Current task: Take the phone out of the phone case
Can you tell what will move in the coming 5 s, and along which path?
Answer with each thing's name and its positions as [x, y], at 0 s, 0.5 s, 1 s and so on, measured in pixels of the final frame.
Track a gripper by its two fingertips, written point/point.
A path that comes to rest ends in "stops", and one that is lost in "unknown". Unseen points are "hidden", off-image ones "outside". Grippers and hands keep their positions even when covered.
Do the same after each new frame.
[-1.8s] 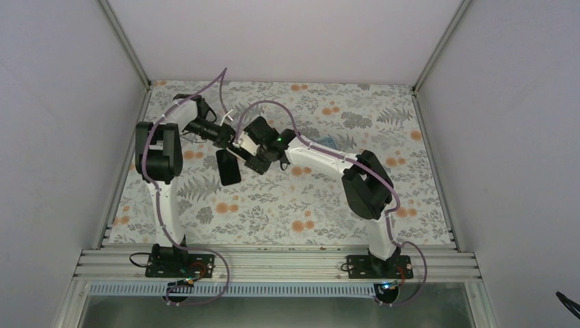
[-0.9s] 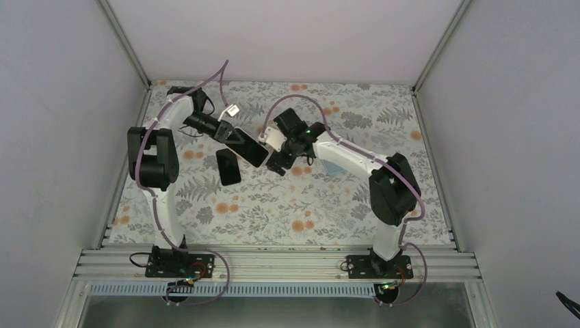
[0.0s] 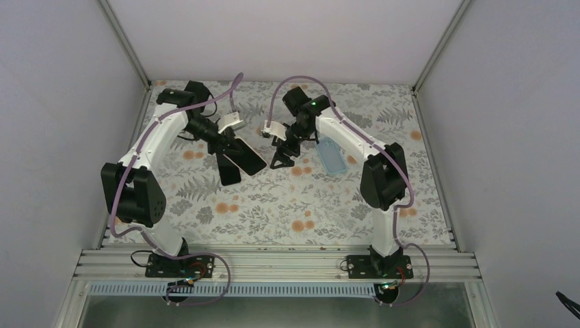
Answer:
black phone: [245, 157] [247, 154] [247, 153] [247, 152] [247, 152] [247, 149] [250, 147] [258, 151] stops
pale pink phone case: [245, 157] [247, 154] [247, 153] [247, 152] [247, 152] [247, 149] [250, 147] [258, 151] stops
robot's left gripper: [242, 150]/[242, 152] [244, 147]/[244, 149] [245, 147]/[245, 149] [245, 146]/[245, 148] [245, 146]/[245, 148] [244, 143]/[245, 146] [245, 141]/[245, 143] [252, 144]/[252, 146] stops
robot's right gripper: [272, 168]/[273, 146] [269, 172]/[270, 152] [271, 167]/[271, 148] [272, 169]/[271, 151] [271, 166]/[270, 148] [271, 163]/[271, 145] [272, 159]/[272, 142] [275, 150]/[277, 131] [290, 165]/[291, 147] [290, 164]/[289, 144] [284, 162]/[284, 142]

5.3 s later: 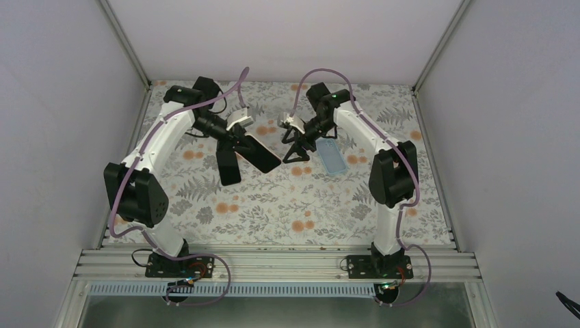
black phone: [257, 153] [257, 152] [255, 149] [253, 143] [254, 139] [254, 140] [255, 143] [254, 142] [254, 142] [265, 129] [278, 104]
pale pink phone case: [257, 153] [257, 152] [255, 149] [253, 143] [254, 139] [254, 140] [255, 143] [254, 142] [254, 142] [265, 129] [279, 104]
robot's left gripper: [254, 147]/[254, 149] [254, 147]/[254, 149] [252, 144]/[252, 146] [251, 139]/[251, 142] [250, 132]/[250, 134] [251, 132]/[251, 134] [252, 135]/[252, 137] [252, 135]/[253, 137] [256, 125]/[256, 137] [247, 107]/[250, 133] [247, 94]/[259, 124]
robot's right gripper: [284, 162]/[284, 143] [283, 163]/[283, 144] [280, 156]/[283, 139] [277, 148]/[283, 131] [272, 144]/[278, 126] [268, 148]/[268, 129] [264, 150]/[265, 131] [260, 148]/[260, 136] [259, 150]/[259, 149] [275, 132]/[275, 131] [292, 109]/[292, 109]

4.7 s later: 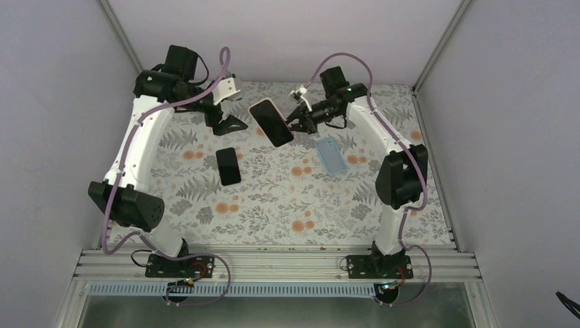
black phone: [271, 122] [282, 94] [289, 77] [293, 70] [294, 68] [295, 67] [293, 66] [294, 63] [287, 66] stops
pale pink phone case: [271, 122] [283, 94] [290, 77] [294, 70] [295, 68] [295, 67] [294, 66] [294, 63] [288, 66] stops
robot's left gripper: [241, 99]/[247, 127] [252, 84]/[267, 114] [283, 79]/[300, 108] [285, 75]/[304, 100] [283, 74]/[303, 97] [280, 74]/[300, 96] [281, 70]/[302, 92] [281, 70]/[300, 87] [272, 72]/[288, 84] [276, 76]/[284, 82] [283, 81]/[286, 83]
robot's right gripper: [282, 127]/[282, 126] [292, 103]/[292, 102] [296, 86]/[297, 85] [300, 82]/[301, 82] [300, 78]/[301, 78] [300, 78]/[302, 78] [299, 78]/[300, 78] [298, 75]/[300, 75] [290, 79]/[291, 79] stops

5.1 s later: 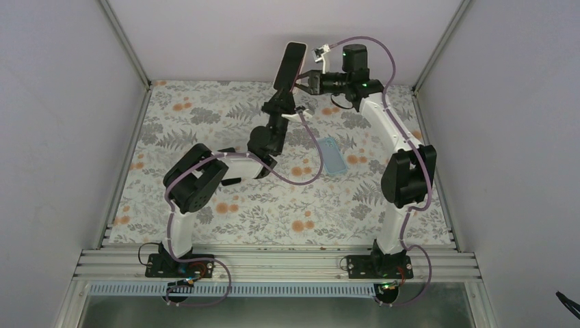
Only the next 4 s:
black phone: [290, 66] [292, 71] [283, 74] [242, 104] [198, 144] [197, 170] stops
pale pink phone case: [291, 66] [304, 74] [320, 84] [314, 114] [292, 148] [288, 159] stops
robot's left gripper: [286, 82]/[287, 83] [292, 87]/[293, 88] [280, 84]/[281, 85] [240, 112]/[241, 113] [200, 156]/[201, 157] [198, 172]/[200, 176] [211, 177]/[217, 204] [160, 110]/[187, 132] [112, 115]/[148, 123]
robot's right gripper: [291, 82]/[292, 82] [300, 87]/[301, 87] [328, 96]/[330, 95] [321, 126]/[322, 126] [297, 158]/[297, 158] [296, 164]/[298, 164] [311, 170]/[329, 157] [369, 106]/[399, 96] [384, 123]/[414, 119]

